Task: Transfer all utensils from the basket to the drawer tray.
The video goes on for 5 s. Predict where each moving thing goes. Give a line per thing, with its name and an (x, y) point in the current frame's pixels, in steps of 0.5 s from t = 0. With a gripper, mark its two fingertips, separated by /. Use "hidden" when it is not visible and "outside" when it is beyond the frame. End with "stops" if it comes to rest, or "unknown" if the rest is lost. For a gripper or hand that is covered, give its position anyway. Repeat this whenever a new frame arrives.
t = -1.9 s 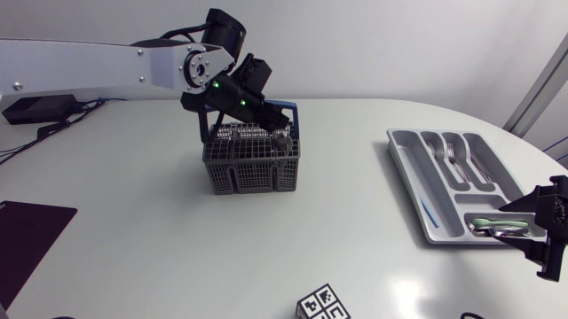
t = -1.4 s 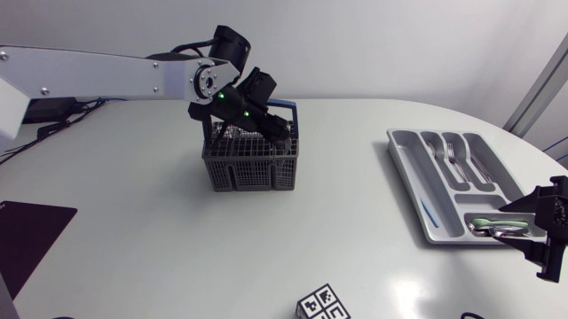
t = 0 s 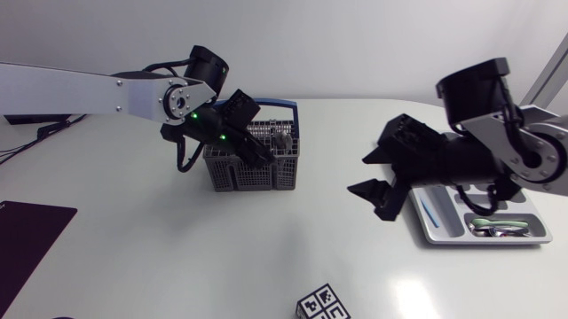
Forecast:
white plastic spoon: (283, 157) (283, 157) (283, 157) (283, 157) (281, 158) (282, 161) (292, 166) (301, 171) (303, 181) (296, 197) (295, 198)
robot's left gripper: (266, 150)/(276, 160) (263, 152)/(272, 163) (264, 151)/(273, 163) (262, 151)/(271, 163) (262, 149)/(270, 161) (262, 143)/(273, 158) (263, 136)/(276, 154) (264, 129)/(278, 151) (288, 152)/(298, 181) (297, 164)/(303, 184) (300, 173)/(301, 177)
robot's right gripper: (350, 193)/(366, 164) (299, 162)/(317, 146) (287, 147)/(297, 140) (289, 143)/(291, 142) (292, 139)/(292, 139) (295, 120)/(295, 120) (303, 107)/(303, 107) (309, 122)/(309, 122) (312, 164)/(312, 164) (300, 174)/(300, 174) (299, 175)/(299, 175)

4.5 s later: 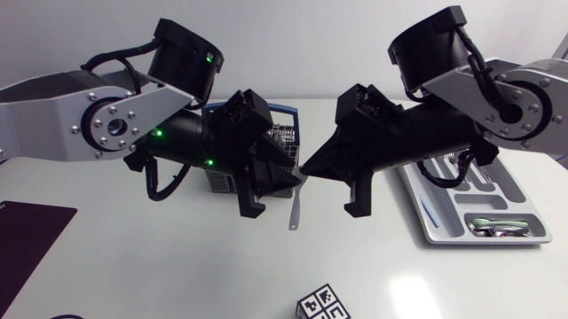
white plastic spoon: (296, 197) (295, 198) (294, 199) (299, 152) (303, 150) (305, 146) (316, 151) (381, 170) (480, 198) (511, 233) (503, 234)
robot's left gripper: (297, 164)/(303, 184) (300, 173)/(301, 177) (297, 181)/(297, 181) (294, 128)/(294, 128) (296, 121)/(296, 121) (294, 120)/(294, 120) (282, 103)/(310, 110) (260, 66)/(299, 75) (252, 98)/(286, 118) (254, 124)/(285, 151) (250, 137)/(278, 168)
robot's right gripper: (300, 174)/(300, 174) (299, 175)/(299, 175) (296, 176)/(303, 153) (299, 155)/(318, 130) (289, 142)/(303, 130) (294, 143)/(296, 141) (295, 148)/(296, 147) (367, 175)/(367, 174) (470, 200)/(470, 200) (506, 228)/(506, 227) (509, 236)/(511, 216)

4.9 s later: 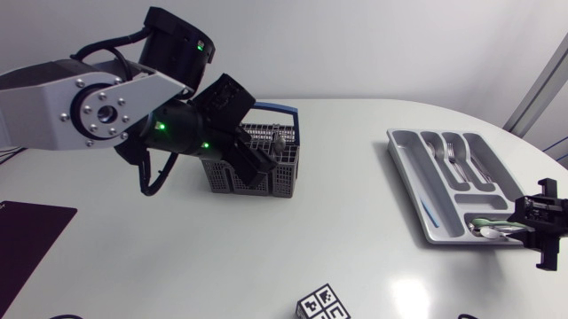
small metal spoon: (278, 159) (278, 159) (278, 159) (278, 159) (277, 159) (276, 157) (283, 146) (332, 137) (419, 155) (514, 204) (504, 229)
robot's left gripper: (251, 136)/(280, 166) (242, 148)/(267, 181) (224, 157)/(247, 190) (224, 156)/(247, 187) (224, 146)/(249, 176) (225, 149)/(249, 178) (225, 151)/(249, 180) (222, 152)/(246, 181) (202, 147)/(228, 174) (190, 147)/(217, 172) (168, 143)/(197, 164)
robot's right gripper: (505, 239)/(506, 225) (444, 200)/(453, 174) (317, 164)/(334, 148) (275, 152)/(291, 146) (274, 152)/(283, 150) (274, 149)/(274, 148) (269, 127)/(269, 127) (291, 104)/(291, 104) (414, 149)/(414, 149) (503, 199)/(503, 199) (496, 231)/(503, 223)

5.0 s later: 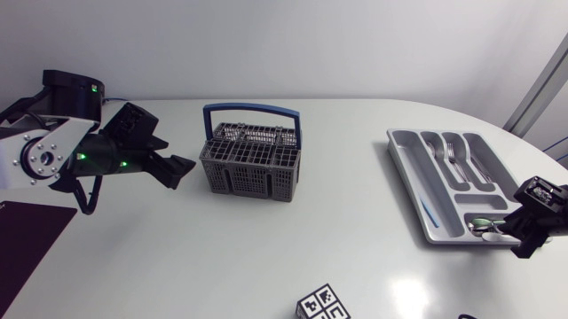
gray cutlery basket with blue handle: (251, 156) (251, 156) (254, 155) (260, 154) (264, 153) (266, 153) (265, 153) stops
robot's left gripper: (168, 143)/(197, 164) (161, 142)/(188, 158) (176, 144)/(201, 159) (190, 144)/(214, 160) (195, 146)/(220, 164) (189, 141)/(214, 159) (191, 141)/(216, 159) (191, 144)/(216, 162) (176, 142)/(202, 158) (132, 123)/(166, 139) (105, 129)/(147, 149)
robot's right gripper: (496, 231)/(503, 223) (437, 206)/(458, 176) (323, 177)/(344, 153) (305, 175)/(326, 156) (312, 174)/(334, 156) (311, 171)/(333, 152) (319, 162)/(342, 144) (311, 165)/(334, 146) (323, 166)/(348, 147) (375, 149)/(410, 128) (445, 138)/(497, 121)

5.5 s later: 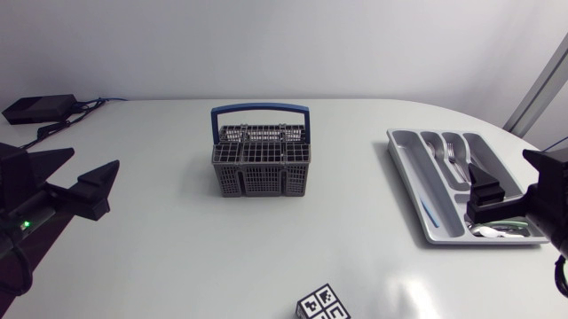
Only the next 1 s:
robot's left gripper: (73, 147)/(122, 161) (66, 170)/(118, 180) (72, 195)/(122, 199)
robot's right gripper: (464, 167)/(523, 154) (457, 186)/(513, 180) (447, 198)/(498, 198)

